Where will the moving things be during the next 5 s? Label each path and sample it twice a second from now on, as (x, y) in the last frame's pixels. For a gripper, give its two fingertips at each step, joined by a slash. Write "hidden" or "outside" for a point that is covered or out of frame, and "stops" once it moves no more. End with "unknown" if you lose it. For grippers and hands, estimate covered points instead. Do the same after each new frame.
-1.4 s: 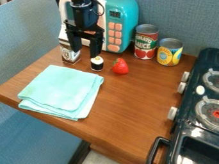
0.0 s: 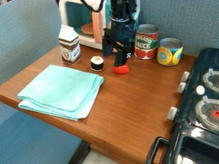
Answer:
red toy strawberry: (120, 66) (120, 66) (120, 66) (120, 66) (119, 68) (122, 62) (127, 70) (120, 81) (113, 93) (112, 98) (112, 101)
black robot gripper: (106, 56)/(118, 66) (111, 54)/(122, 64) (112, 59)/(123, 69) (112, 65)/(123, 74) (112, 69)/(123, 76) (115, 65)/(127, 71) (120, 73)/(132, 80) (113, 84)/(125, 92) (106, 94)/(118, 104) (104, 99)/(118, 109) (102, 99)/(116, 109)

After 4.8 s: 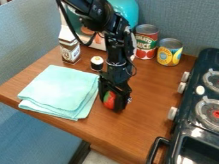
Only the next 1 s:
black robot gripper: (104, 102)/(117, 112) (99, 95)/(114, 104) (89, 77)/(105, 85)

